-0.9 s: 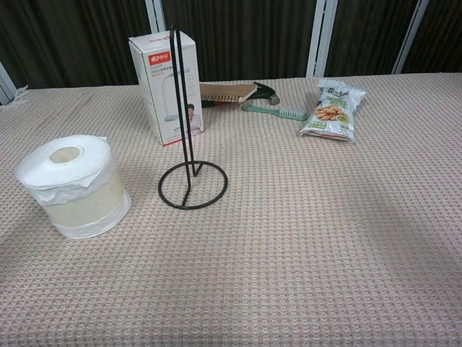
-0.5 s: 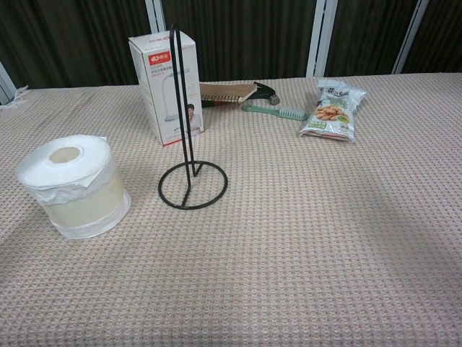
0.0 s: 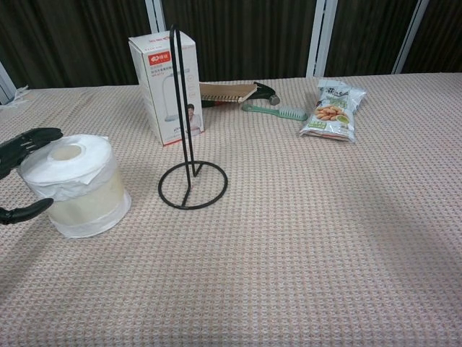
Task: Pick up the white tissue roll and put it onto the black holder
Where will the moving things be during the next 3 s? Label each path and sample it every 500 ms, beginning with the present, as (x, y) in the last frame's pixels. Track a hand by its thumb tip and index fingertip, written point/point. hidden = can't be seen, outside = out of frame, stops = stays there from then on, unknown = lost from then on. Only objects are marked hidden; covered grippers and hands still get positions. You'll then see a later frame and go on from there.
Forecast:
white tissue roll: (75, 186) (78, 176) (52, 121) (46, 7) (153, 9) (180, 19) (182, 30)
black five-fingered robot hand: (52, 201)/(61, 134) (69, 178)/(64, 132) (34, 124)/(27, 78) outside outside outside (174, 2)/(170, 0)

